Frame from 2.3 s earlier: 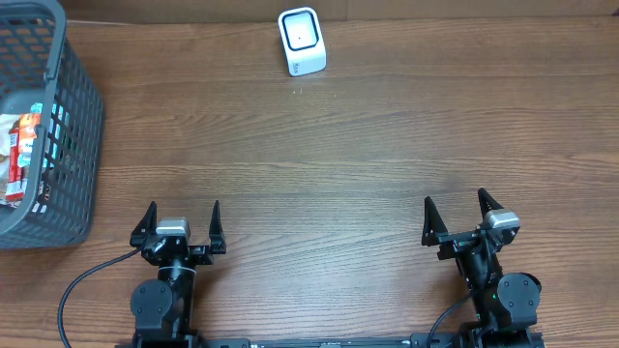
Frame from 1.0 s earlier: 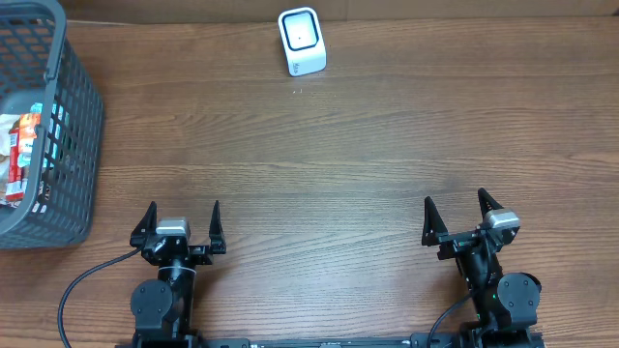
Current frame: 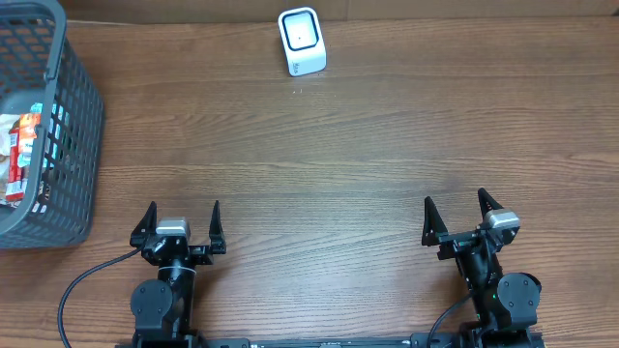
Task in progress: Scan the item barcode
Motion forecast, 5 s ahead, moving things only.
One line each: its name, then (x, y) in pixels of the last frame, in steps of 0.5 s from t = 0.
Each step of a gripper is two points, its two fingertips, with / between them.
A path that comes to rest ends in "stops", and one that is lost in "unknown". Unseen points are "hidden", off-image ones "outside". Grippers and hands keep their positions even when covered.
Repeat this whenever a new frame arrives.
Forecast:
robot's left gripper: (161, 203)/(214, 204) (161, 203)/(214, 204) (161, 203)/(214, 204) (161, 203)/(214, 204) (161, 203)/(214, 204) (135, 189)/(197, 188) outside/(63, 265) outside/(7, 152) (57, 148)/(144, 157) (82, 99)/(159, 107) outside/(32, 73)

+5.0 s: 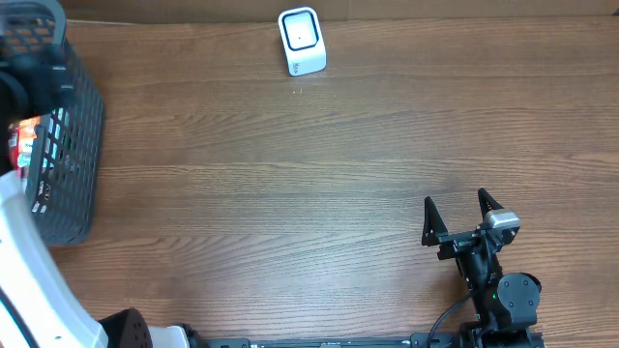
teal wipes packet: (41, 134) (41, 134) (41, 134) (41, 134) (41, 134) (41, 134) (36, 129) (28, 119) hidden hidden hidden
small orange tissue pack: (30, 132) (30, 132) (30, 132) hidden hidden hidden (26, 126) (18, 114) hidden hidden hidden
robot's left gripper: outside/(46, 72) outside outside/(26, 112) (16, 144)/(64, 132) (36, 155)/(79, 142) (42, 159)/(84, 147) (53, 156)/(73, 150) (11, 123)/(34, 116) outside (13, 63)/(47, 54) (215, 76)/(243, 81)

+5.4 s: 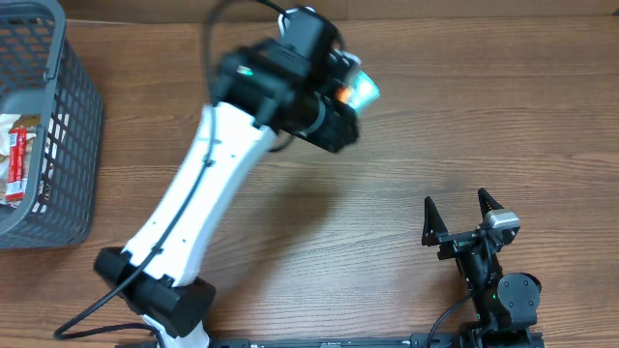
teal wipes packet: (348, 102) (371, 144) (388, 179) (388, 186) (394, 192) (391, 194) (390, 195) (390, 196) (389, 196) (391, 193) (387, 187)
small orange tissue pack: (338, 102) hidden hidden hidden (396, 188) hidden hidden hidden hidden hidden hidden
robot's left gripper: (324, 125)/(347, 136) (364, 172)/(385, 183) (361, 185)/(382, 196) (365, 194)/(384, 204) (359, 193)/(399, 215) (373, 173)/(414, 198) (370, 179)/(408, 202) (370, 183)/(402, 202) (367, 183)/(397, 201) (371, 186)/(392, 199) (371, 178)/(389, 188)

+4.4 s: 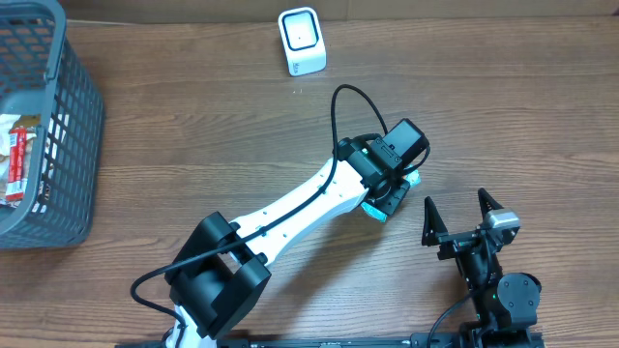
teal wipes packet: (391, 194) (392, 189) (357, 178) (334, 178) (324, 184) stops
robot's left gripper: (371, 186)/(392, 199) (374, 182)/(391, 193) (340, 169)/(355, 177) (324, 171)/(340, 178) (313, 170)/(329, 176) (283, 183)/(298, 190) (282, 183)/(299, 190) (296, 192)/(302, 194) (303, 197)/(304, 197) (265, 198)/(274, 196) (266, 214)/(280, 210)

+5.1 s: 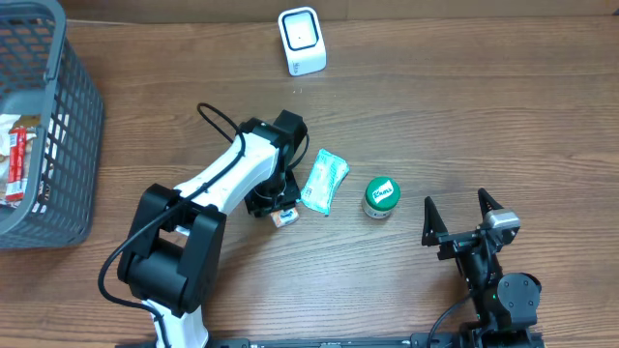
small orange tissue pack: (281, 210) (285, 206) (285, 205) (270, 198) hidden hidden (247, 177) stops
robot's left gripper: (267, 215)/(282, 211) (270, 212)/(286, 207) (279, 209)/(282, 208) (266, 208)/(267, 208) (240, 177)/(240, 177) (242, 150)/(242, 150) (261, 163)/(261, 163) (249, 158)/(253, 159) (210, 155)/(230, 146) (226, 176)/(244, 168) (234, 181)/(249, 175)

